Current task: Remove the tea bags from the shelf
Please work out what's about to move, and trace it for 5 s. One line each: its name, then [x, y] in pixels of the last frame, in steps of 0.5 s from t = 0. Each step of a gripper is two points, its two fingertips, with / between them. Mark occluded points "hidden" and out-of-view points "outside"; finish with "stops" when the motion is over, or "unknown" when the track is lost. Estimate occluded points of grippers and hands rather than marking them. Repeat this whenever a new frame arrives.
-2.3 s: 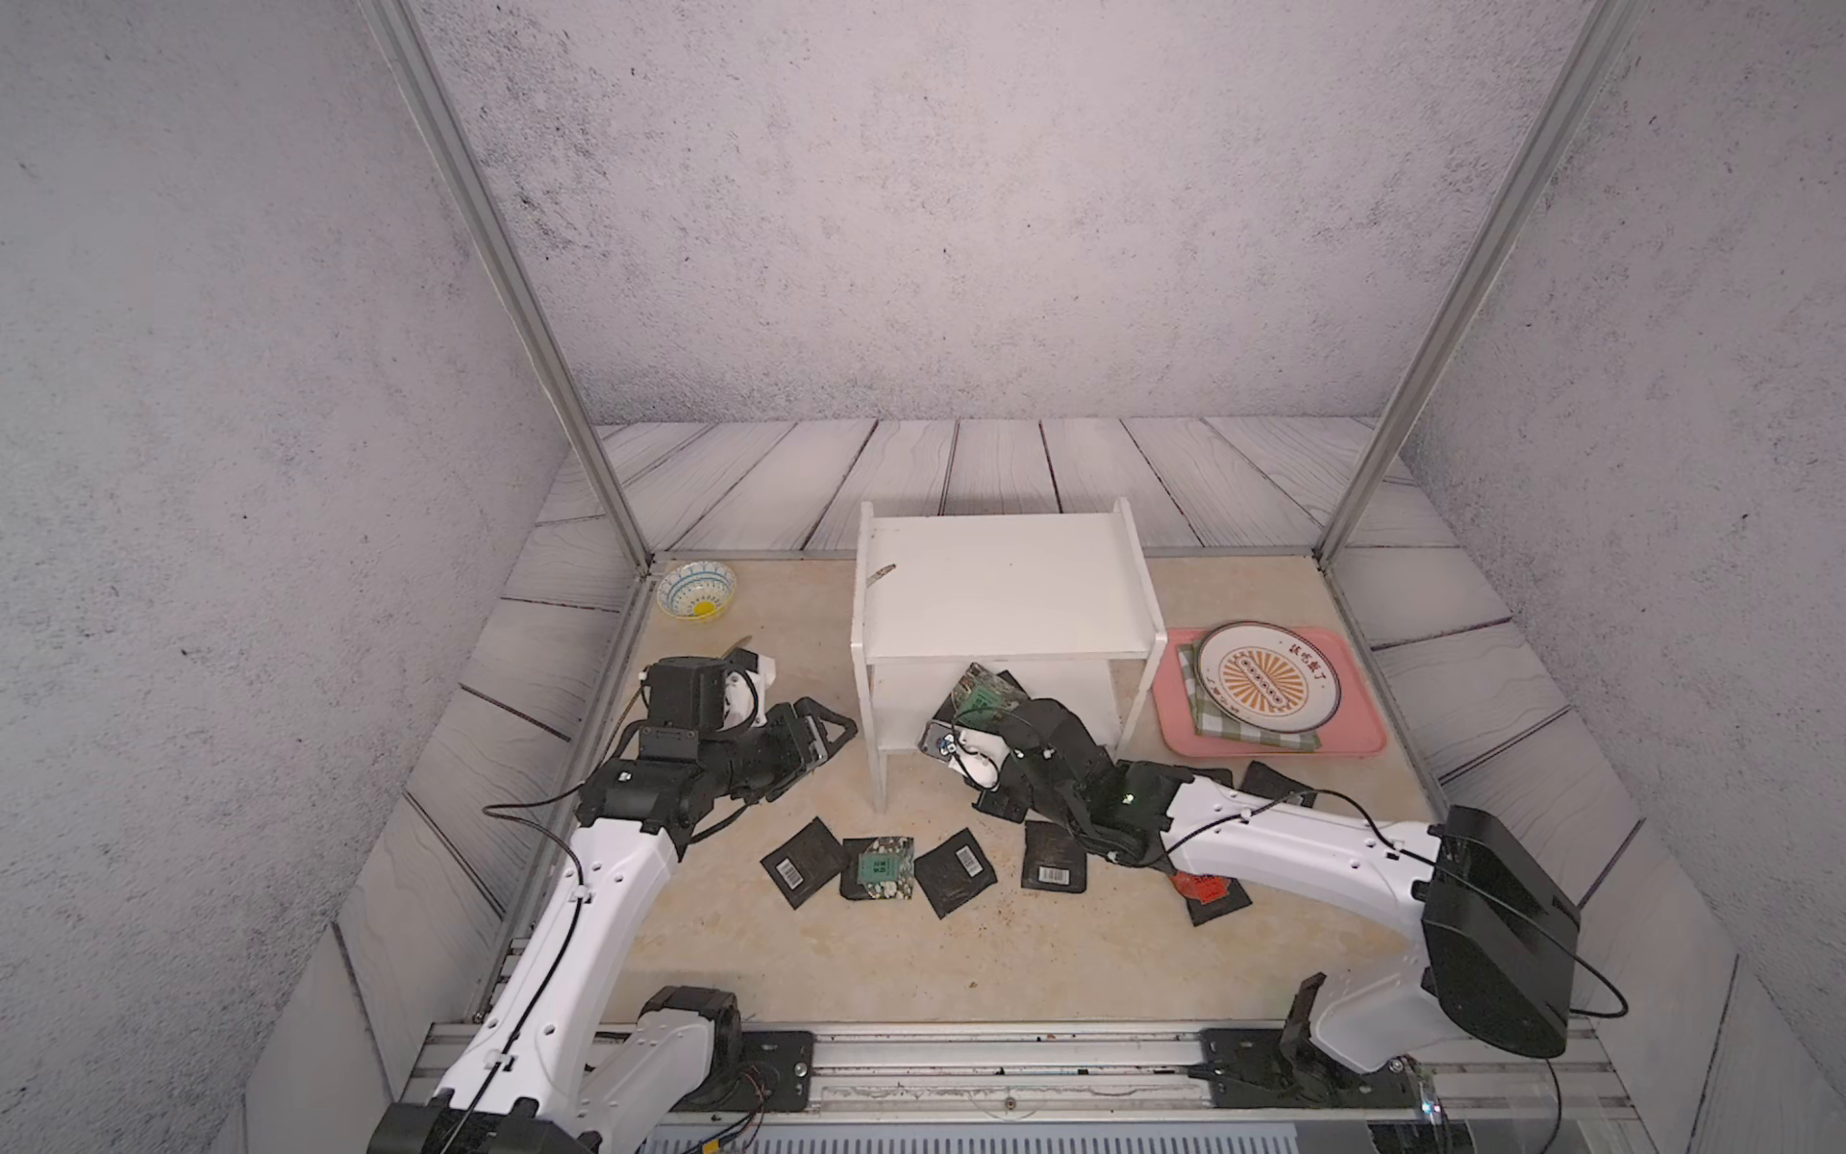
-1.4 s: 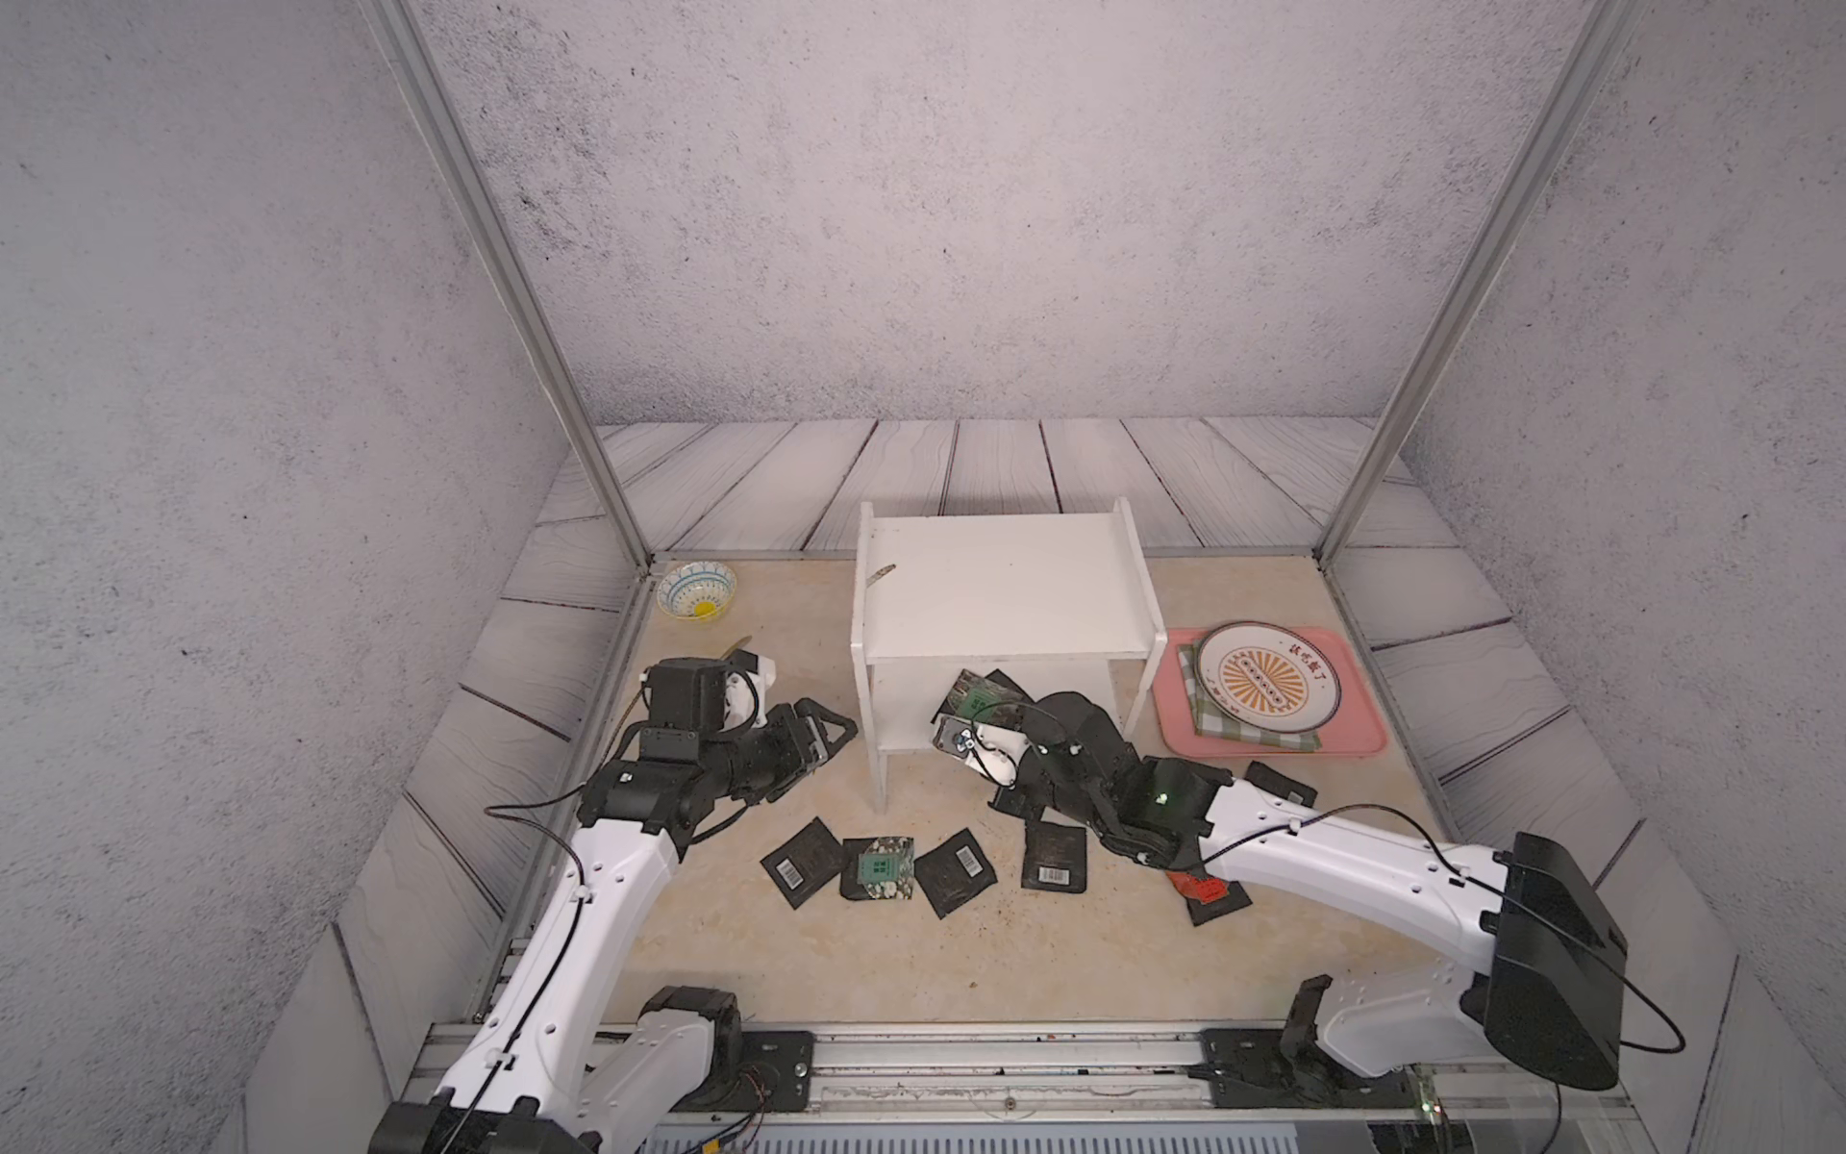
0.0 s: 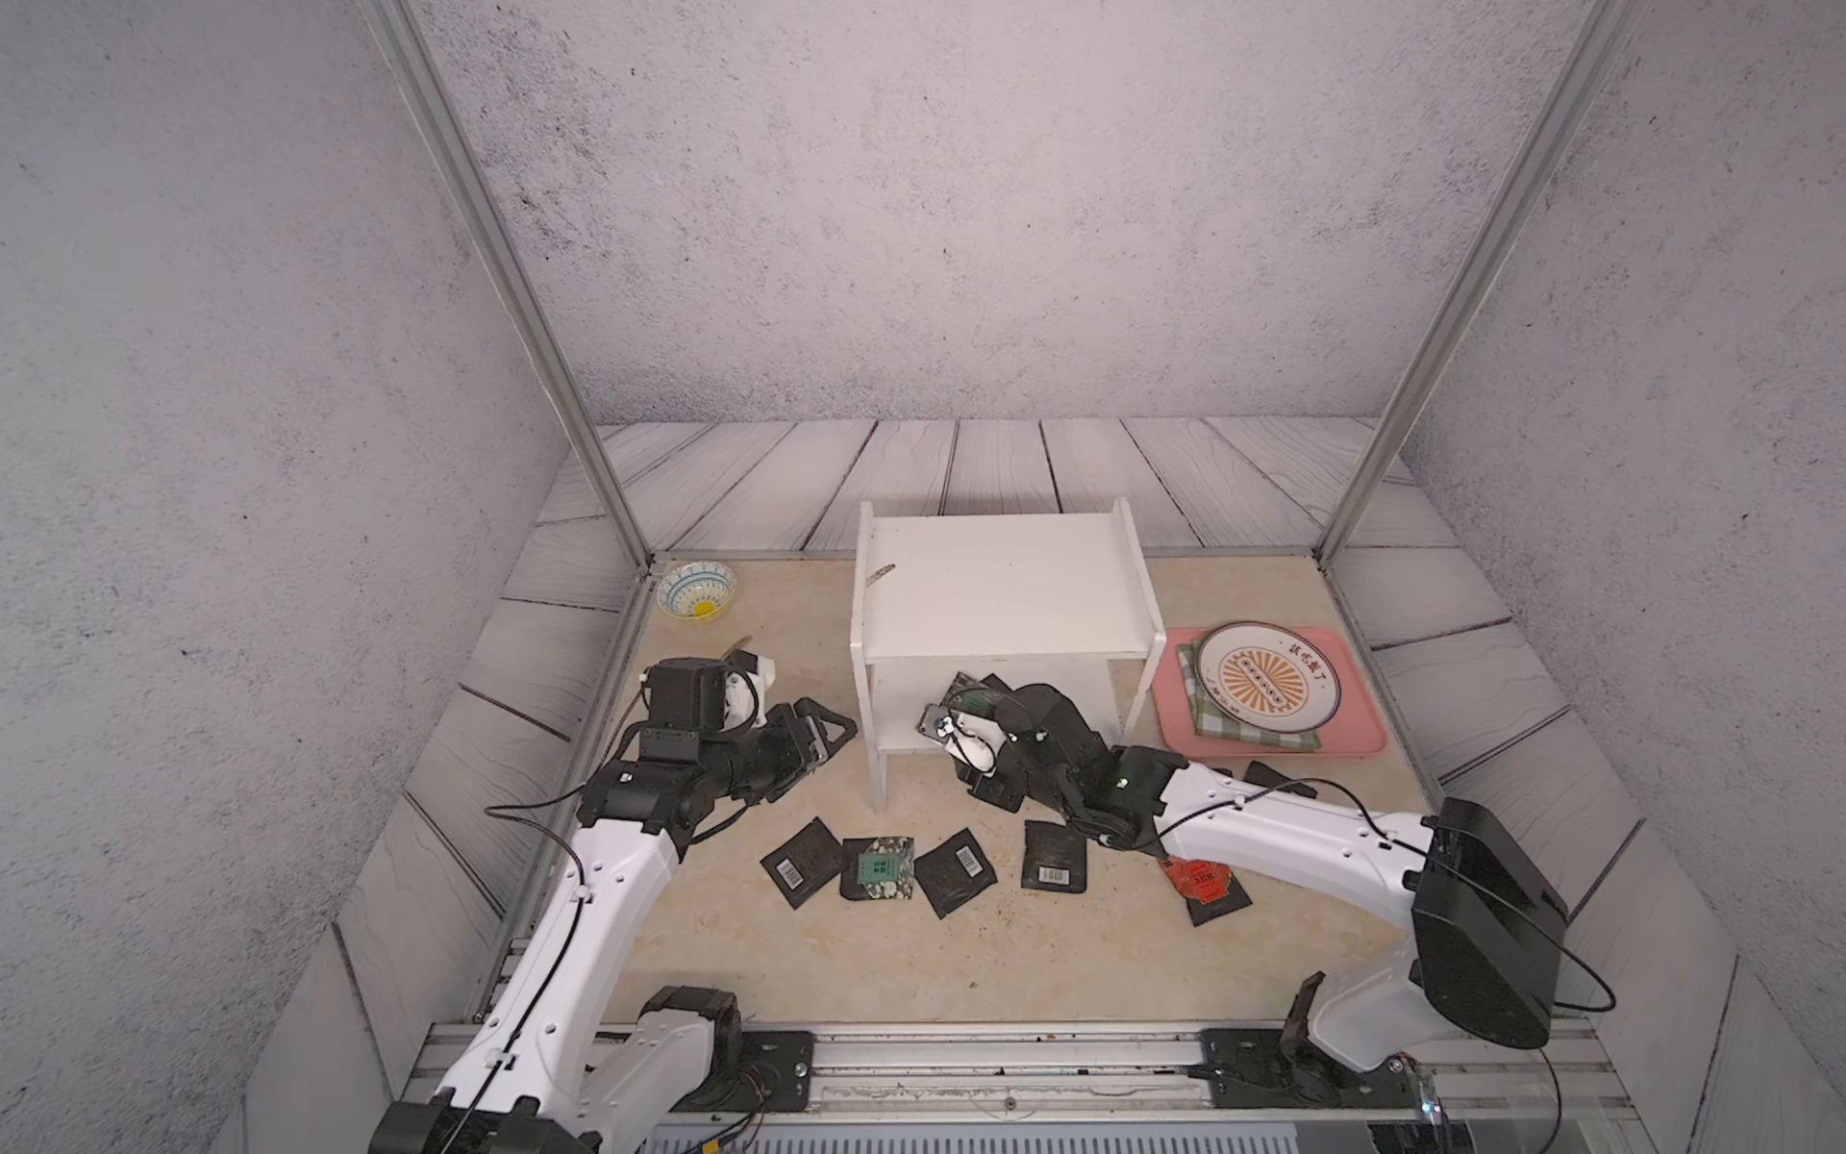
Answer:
black tea bag with green label: [975, 704] [971, 705] [971, 707] [990, 711] [1029, 739] [1078, 782] [1132, 815] [1131, 850] [1118, 866] stops
robot's right gripper: [956, 750]/[969, 720] [967, 746]/[971, 736] [976, 736]/[977, 734] [991, 718]/[992, 717] [1033, 738]/[1034, 737] [1113, 800]/[1114, 799] [1151, 826]/[1152, 826] [1155, 854]/[1156, 855] [1146, 864]/[1159, 870] [1153, 844]/[1182, 853] [1074, 830]/[1112, 808]

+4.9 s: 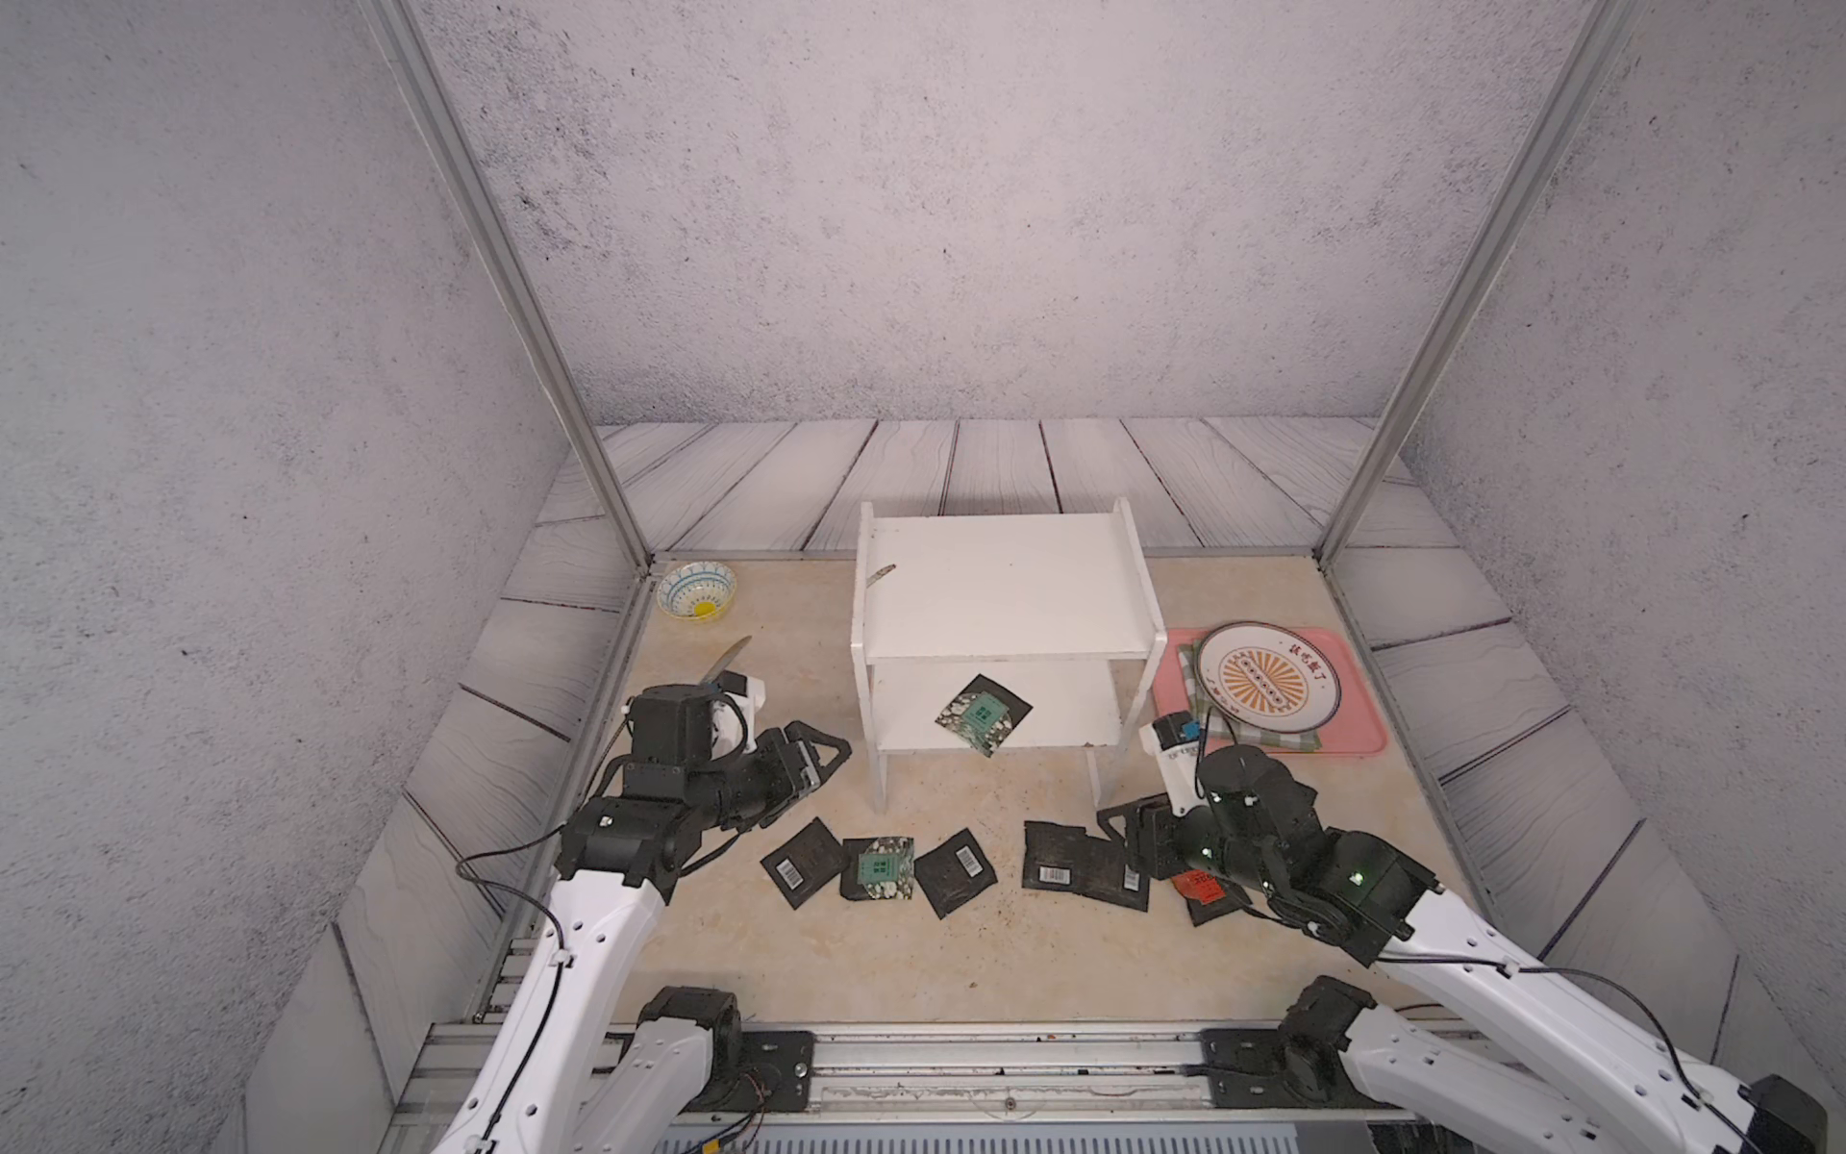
black tea bag with green label: [984, 713] [984, 713] [984, 713] [982, 713] [981, 714] [983, 721] [989, 735] [1003, 754] [1004, 791] [972, 811] [961, 808]
robot's left gripper: [815, 774]/[848, 748] [814, 781]/[847, 756] [814, 780]/[847, 754] [814, 779]/[848, 753] [814, 779]/[848, 753] [814, 778]/[848, 752] [812, 776]/[846, 751] [826, 774]/[858, 753] [882, 786]/[911, 784] [918, 804]/[950, 814] [936, 806]/[938, 807]
robot's right gripper: [1099, 818]/[1137, 807] [1028, 835]/[1062, 779] [989, 812]/[1011, 747] [968, 779]/[986, 718] [970, 761]/[981, 729] [984, 752]/[987, 745] [1003, 747]/[1004, 746] [1026, 767]/[1026, 766] [1034, 804]/[1034, 803] [994, 825]/[994, 824] [993, 808]/[993, 808]

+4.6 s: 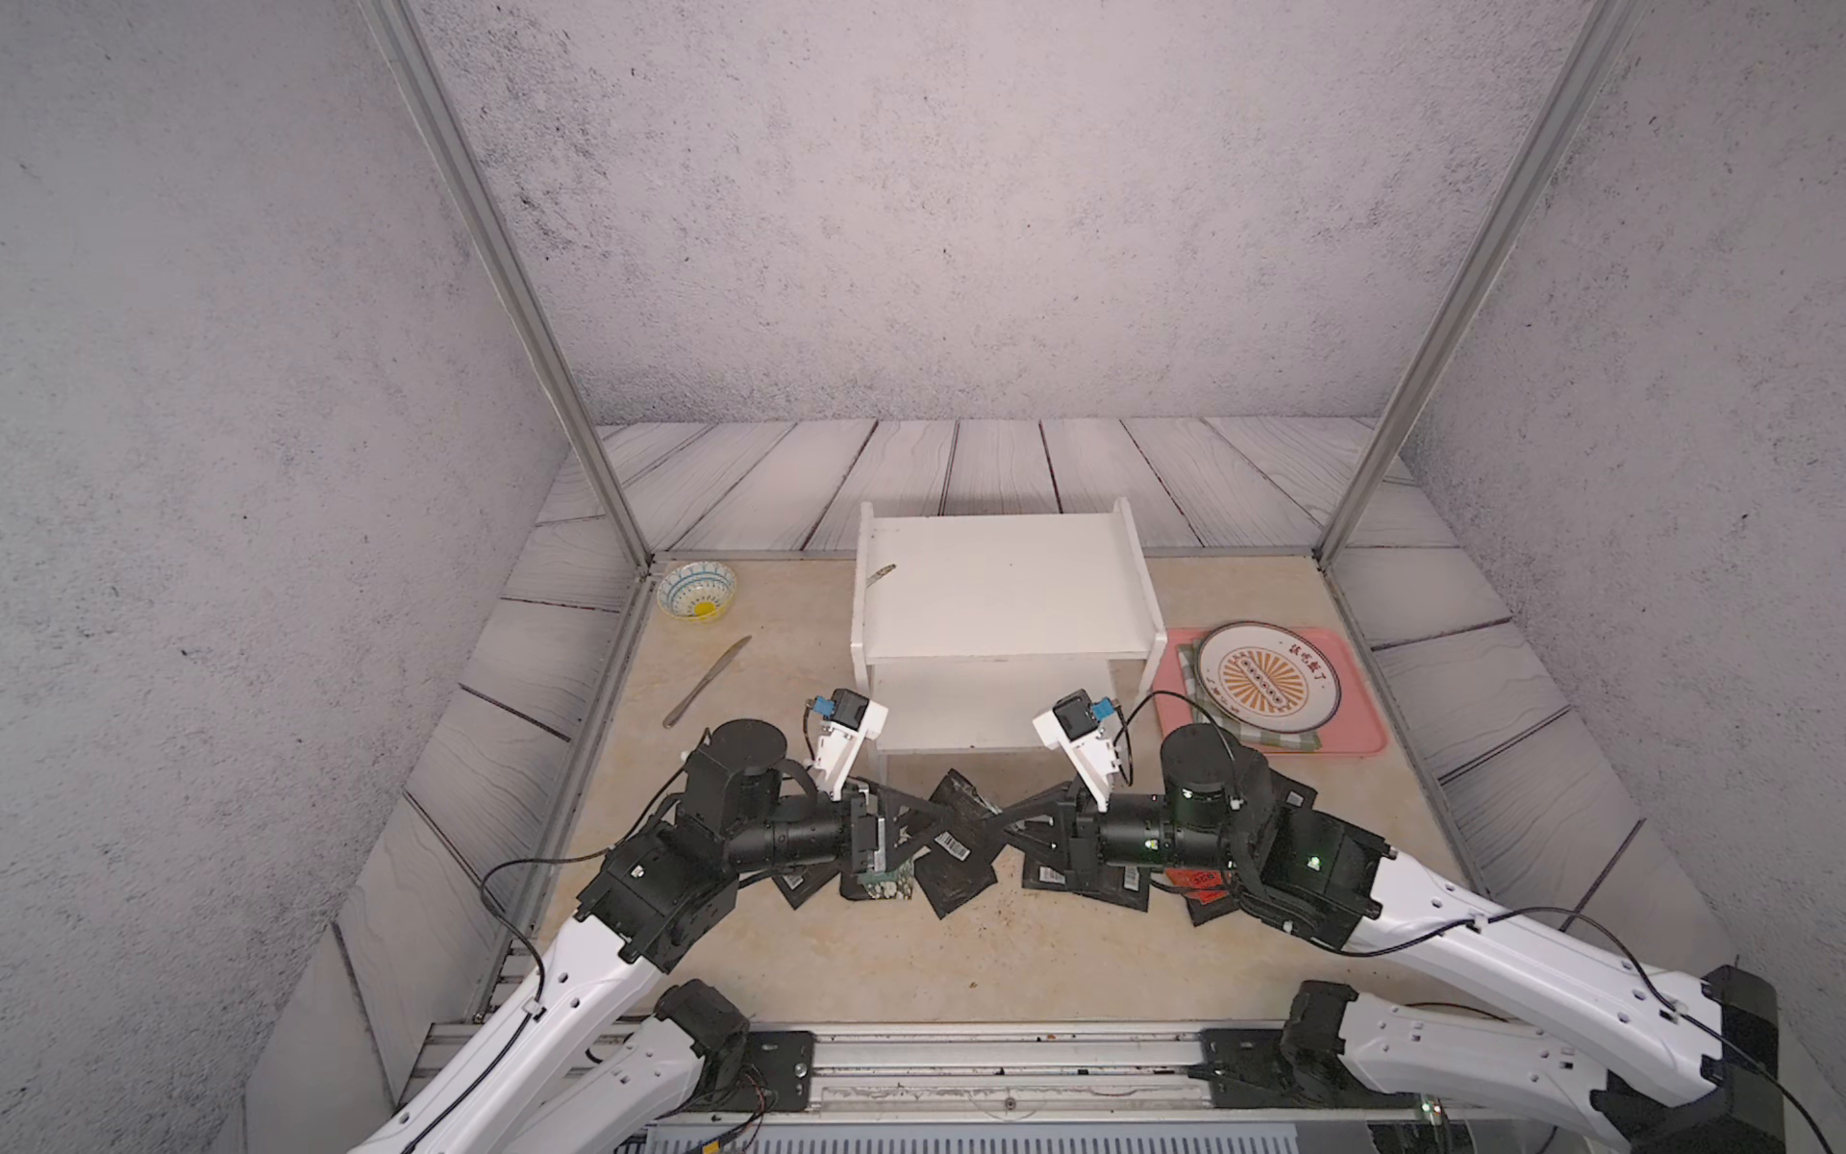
black tea bag with green label: [963, 816] [960, 805] [893, 814] [787, 842] [746, 828] [743, 840] stops
robot's left gripper: [925, 807]/[952, 816] [935, 806]/[935, 806] [871, 823]/[872, 823] [771, 849]/[772, 848] [750, 832]/[751, 831] [727, 847]/[728, 846] [714, 871]/[726, 854] [693, 844]/[723, 808] [688, 783]/[735, 744] [658, 736]/[730, 699] [677, 714]/[751, 703]
robot's right gripper: [990, 824]/[990, 823] [993, 808]/[997, 802] [1044, 791]/[1069, 773] [1055, 792]/[1085, 775] [1061, 799]/[1091, 783] [1061, 801]/[1092, 786] [1061, 801]/[1091, 785] [1081, 781]/[1128, 764] [1190, 683]/[1257, 699] [1269, 697]/[1352, 728] [1239, 705]/[1316, 722]

